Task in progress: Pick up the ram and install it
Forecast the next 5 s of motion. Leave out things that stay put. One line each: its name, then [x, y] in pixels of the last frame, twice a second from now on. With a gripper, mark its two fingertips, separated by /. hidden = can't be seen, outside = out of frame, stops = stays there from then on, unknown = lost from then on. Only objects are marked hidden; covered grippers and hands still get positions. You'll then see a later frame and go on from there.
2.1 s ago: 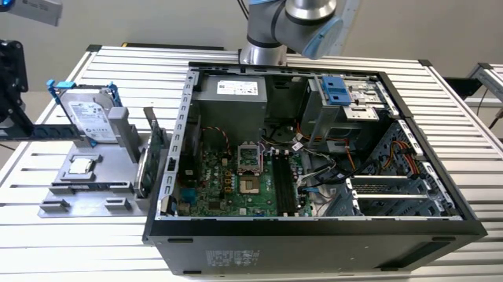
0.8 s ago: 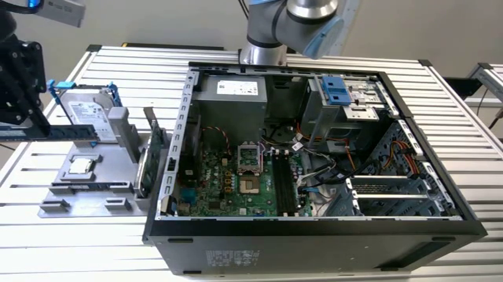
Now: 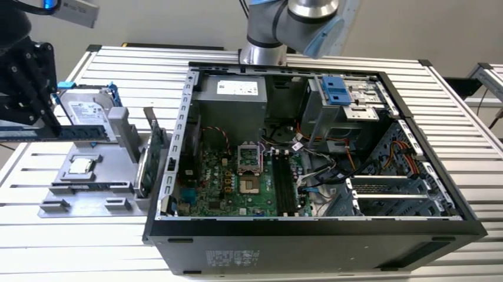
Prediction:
RAM stick: [48, 134] [53, 134] [59, 134] [64, 135] [71, 135] [78, 135] [84, 136] [90, 136] [96, 136] [102, 136] [108, 136]
gripper: [52, 133]/[52, 133] [58, 133]/[58, 133] [64, 134]/[64, 134] [70, 134]/[70, 134] [76, 134]/[76, 134] [82, 135]/[82, 135] [88, 135]/[88, 135] [95, 135]/[95, 135] [101, 135]/[101, 135] [106, 135]/[106, 135] [112, 136]/[112, 136]

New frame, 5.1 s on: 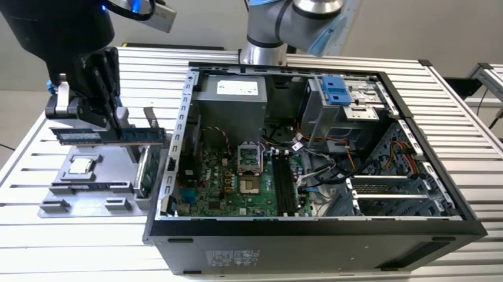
RAM stick: [109, 136] [114, 137] [119, 137] [124, 137] [129, 137] [134, 138] [138, 138] [144, 138] [148, 138] [152, 138] [157, 138]
gripper: [113, 136]/[113, 136] [119, 136]/[119, 136] [124, 136]/[124, 136] [128, 136]/[128, 136] [133, 137]/[133, 137] [138, 137]/[138, 137] [143, 137]/[143, 137] [148, 137]/[148, 137] [152, 137]/[152, 137] [157, 137]/[157, 137] [162, 137]/[162, 137]

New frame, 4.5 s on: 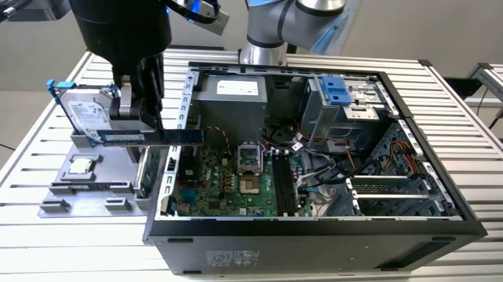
RAM stick: [152, 138] [157, 138] [163, 138] [169, 138] [175, 138] [181, 138] [187, 138] [193, 138] [198, 138] [204, 138] [211, 138]
gripper: [157, 137]/[157, 137] [162, 137]/[162, 137] [168, 137]/[168, 137] [173, 137]/[173, 137] [179, 137]/[179, 137] [184, 137]/[184, 137] [190, 137]/[190, 137] [196, 138]/[196, 138] [202, 138]/[202, 138] [207, 138]/[207, 138] [213, 138]/[213, 138]

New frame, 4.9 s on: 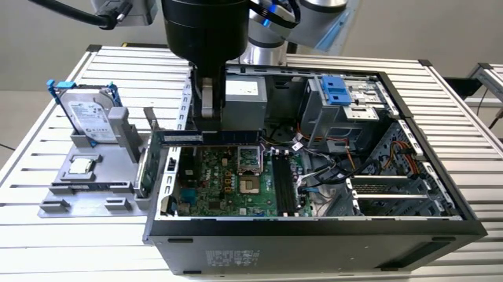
RAM stick: [210, 138] [213, 138] [217, 139] [223, 139] [228, 139] [233, 139] [240, 140] [249, 140] [258, 140] [268, 141] [279, 141]
gripper: [212, 138]/[212, 138] [216, 138]/[216, 138] [219, 138]/[219, 138] [224, 138]/[224, 138] [228, 138]/[228, 138] [234, 139]/[234, 139] [243, 139]/[243, 139] [251, 140]/[251, 140] [259, 140]/[259, 140] [269, 140]/[269, 140] [280, 141]/[280, 141]

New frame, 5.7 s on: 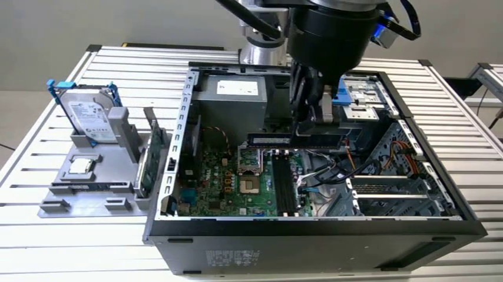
RAM stick: [296, 141] [307, 142] [318, 142] [327, 142] [334, 142] [335, 141] [334, 138] [332, 132] [330, 127] stops
gripper: [296, 141]/[296, 141] [308, 141]/[308, 141] [319, 141]/[319, 141] [329, 141]/[329, 141] [334, 141]/[334, 141] [335, 140]/[335, 140] [334, 138]/[334, 138] [331, 132]/[331, 132] [330, 127]/[330, 127] stops

